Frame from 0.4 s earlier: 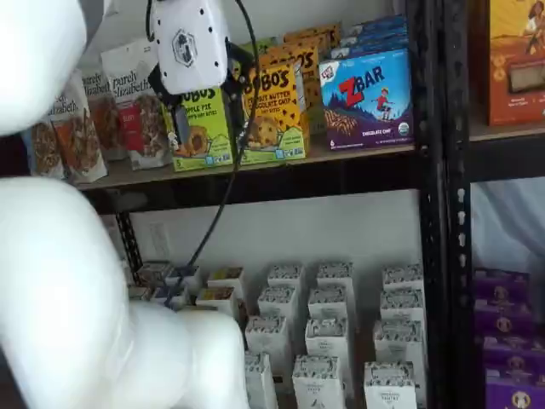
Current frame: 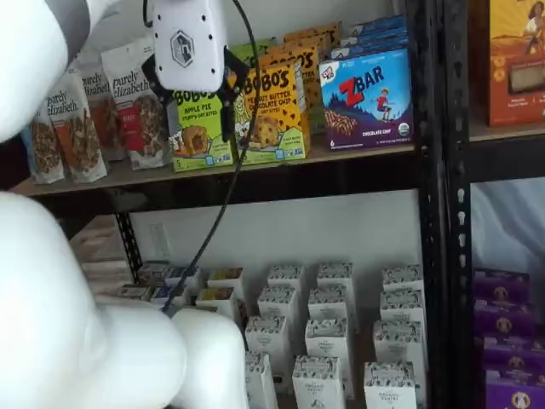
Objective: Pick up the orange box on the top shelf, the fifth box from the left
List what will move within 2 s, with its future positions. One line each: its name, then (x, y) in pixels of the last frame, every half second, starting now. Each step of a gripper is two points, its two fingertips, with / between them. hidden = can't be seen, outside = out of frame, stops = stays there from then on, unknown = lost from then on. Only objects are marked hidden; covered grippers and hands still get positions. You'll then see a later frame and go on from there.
gripper: (176, 130)/(227, 135) (183, 132)/(234, 132) (194, 132)/(244, 125) (200, 121)/(249, 114) (212, 105)/(258, 99)

